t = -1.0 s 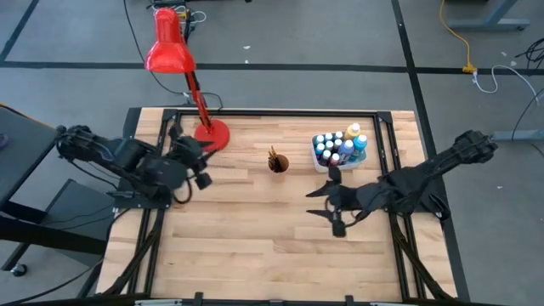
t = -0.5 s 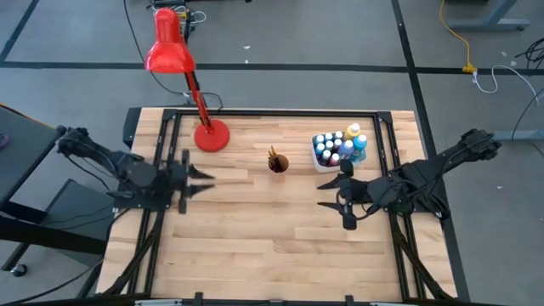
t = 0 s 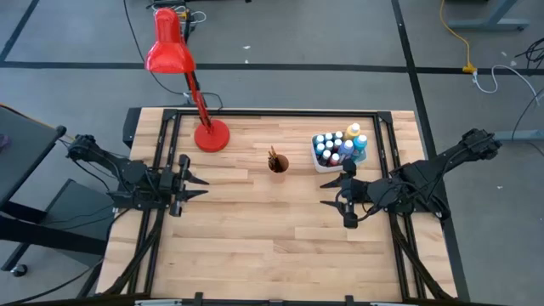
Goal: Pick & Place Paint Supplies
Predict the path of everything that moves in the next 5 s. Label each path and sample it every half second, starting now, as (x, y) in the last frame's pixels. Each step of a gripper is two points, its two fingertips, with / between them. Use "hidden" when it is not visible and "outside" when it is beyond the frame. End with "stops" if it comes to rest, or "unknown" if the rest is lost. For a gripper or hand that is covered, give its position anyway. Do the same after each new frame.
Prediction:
robot's right gripper: (320, 201)/(320, 187) (336, 195)/(336, 181) (350, 187)/(349, 175) (348, 194)/(347, 182) (349, 202)/(346, 189) stops

